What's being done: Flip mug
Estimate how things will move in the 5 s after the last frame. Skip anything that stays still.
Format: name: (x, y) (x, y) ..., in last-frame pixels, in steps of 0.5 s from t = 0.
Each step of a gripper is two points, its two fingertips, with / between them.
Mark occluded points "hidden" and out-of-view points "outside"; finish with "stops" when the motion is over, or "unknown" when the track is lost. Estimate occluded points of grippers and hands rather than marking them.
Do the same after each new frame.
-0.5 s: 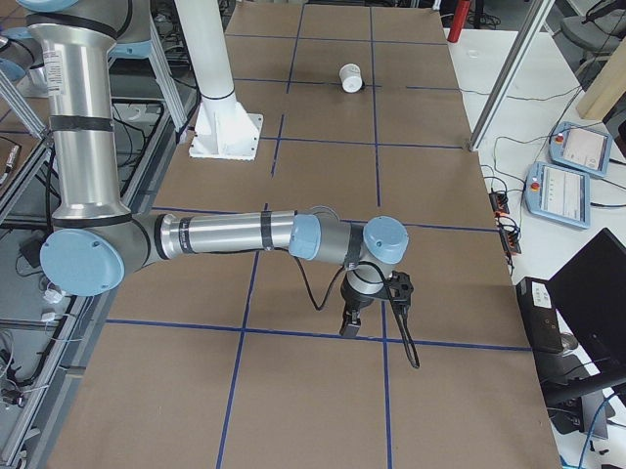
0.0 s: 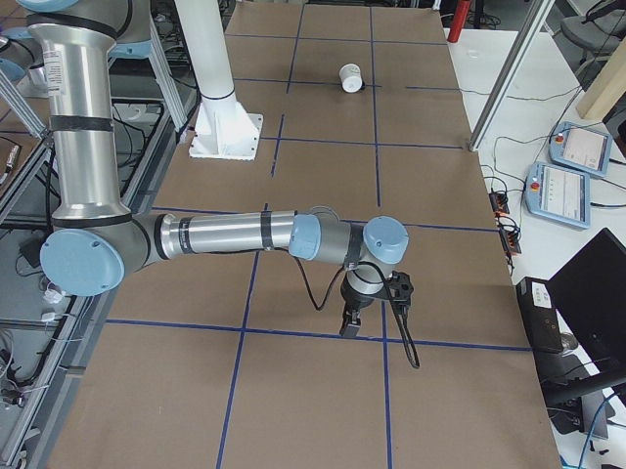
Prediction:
white mug: (351, 78) (351, 78) (351, 78) (351, 78) (351, 78) (351, 79) (355, 79) (362, 78) (364, 84) (356, 100) (348, 115)
right gripper (far arm): outside outside (353, 40)/(353, 38) (353, 46)/(353, 45) (352, 58)/(351, 58) (352, 65)/(351, 66) (356, 68)/(354, 69) (363, 69)/(361, 69) (364, 77)/(363, 77) (358, 97)/(357, 95) (352, 117)/(352, 114)

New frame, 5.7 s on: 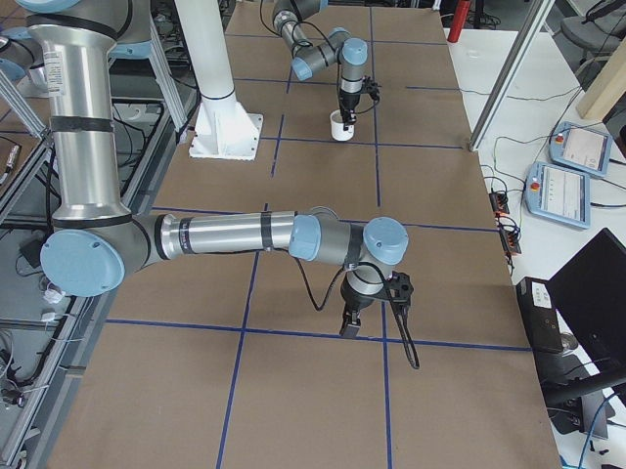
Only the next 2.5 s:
right gripper (far arm): (346, 129)/(346, 125) (351, 107)/(351, 103) (357, 84)/(357, 81) outside outside outside

